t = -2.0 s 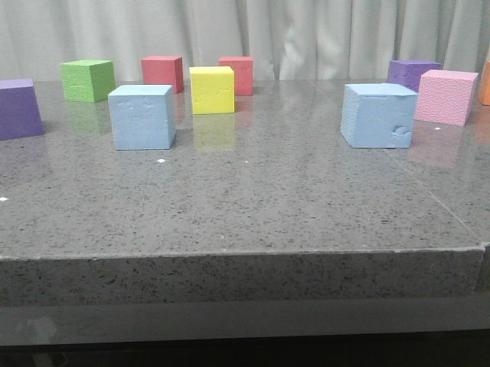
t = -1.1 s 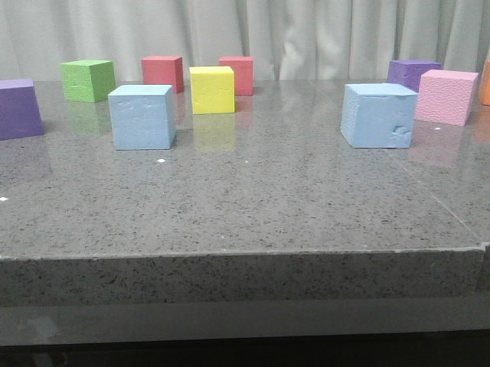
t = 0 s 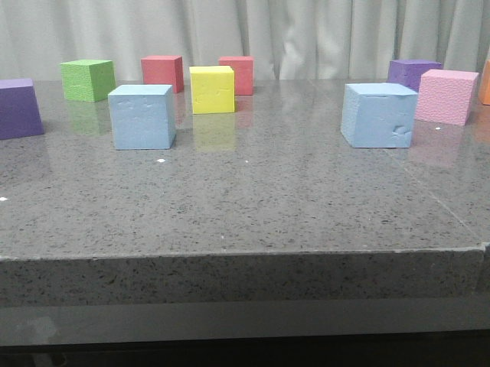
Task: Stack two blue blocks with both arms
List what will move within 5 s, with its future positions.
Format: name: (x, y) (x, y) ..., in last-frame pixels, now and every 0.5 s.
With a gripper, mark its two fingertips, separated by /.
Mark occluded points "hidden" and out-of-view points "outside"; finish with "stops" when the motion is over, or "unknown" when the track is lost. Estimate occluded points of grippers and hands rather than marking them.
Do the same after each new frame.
light blue block: (379, 115) (379, 115) (379, 115) (379, 115) (379, 115) (379, 115) (379, 115) (379, 115) (378, 115) (325, 112) (307, 116)
robot's right gripper: outside outside outside outside outside outside (332, 37)/(393, 41) (340, 70)/(398, 73) (337, 90)/(382, 92) (281, 81)/(328, 88) (240, 82)/(289, 86)

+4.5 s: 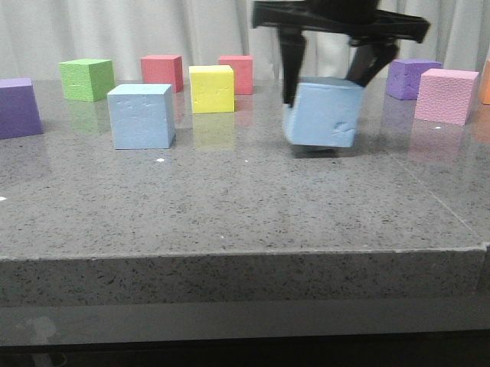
light blue block: (323, 112) (307, 116) (290, 120) (277, 123) stops
light blue block: (142, 117) (142, 117) (142, 117) (142, 117) (142, 117) (142, 117) (142, 117) (142, 117) (142, 117) (142, 117) (167, 90)
robot's left gripper: outside outside outside outside outside outside outside outside outside (123, 49)/(176, 46) (140, 81)/(181, 77)
robot's right gripper: (278, 81)/(324, 88) (240, 82)/(289, 86) (231, 83)/(290, 89) outside outside outside outside stops

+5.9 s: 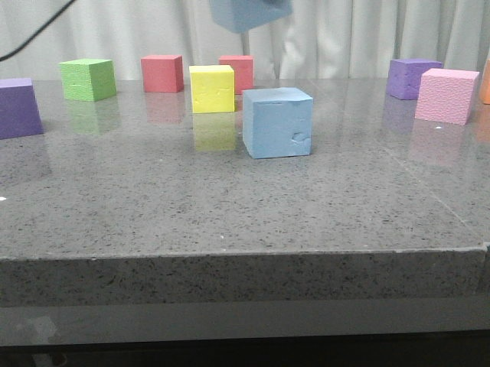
light blue block: (250, 2) (267, 26) (276, 51) (277, 67) stops
robot's left gripper: outside outside (291, 1)/(305, 5) (291, 22)/(306, 30) outside outside outside outside outside outside outside

